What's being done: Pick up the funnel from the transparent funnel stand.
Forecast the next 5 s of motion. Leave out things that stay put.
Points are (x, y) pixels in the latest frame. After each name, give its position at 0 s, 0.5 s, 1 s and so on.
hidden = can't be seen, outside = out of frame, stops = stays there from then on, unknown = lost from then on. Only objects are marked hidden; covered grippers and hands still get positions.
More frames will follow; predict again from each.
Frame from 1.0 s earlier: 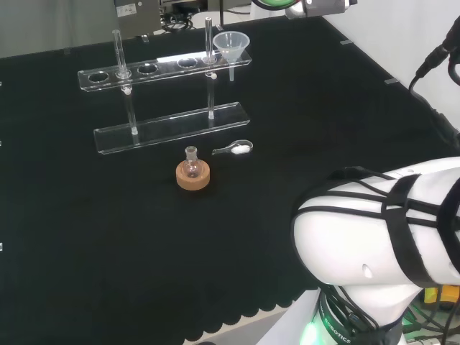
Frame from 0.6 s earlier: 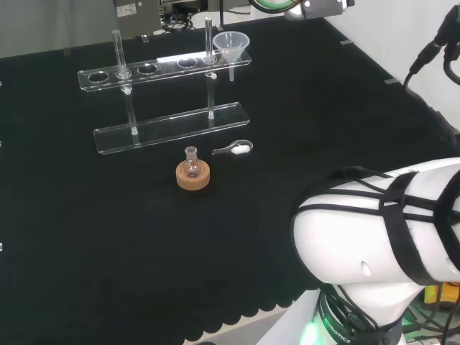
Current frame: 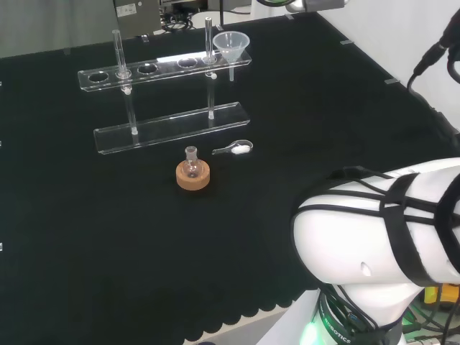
robot's hand: outside outside outside outside outside (225, 11) (220, 23) (222, 29) (222, 33) (221, 37) (223, 42)

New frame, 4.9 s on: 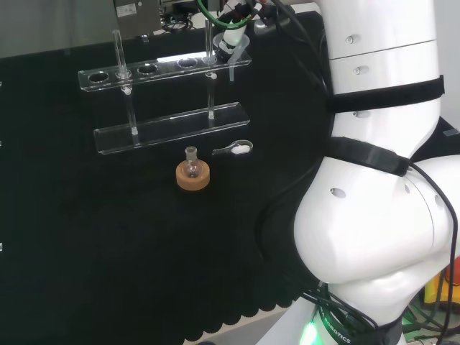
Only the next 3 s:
translucent plastic funnel: (231, 50) (231, 50) (231, 50) (231, 50) (231, 51) (232, 45) (235, 29)
robot's hand: (223, 41) (225, 43) (226, 44) (226, 44) (228, 47) (235, 44) (237, 24)

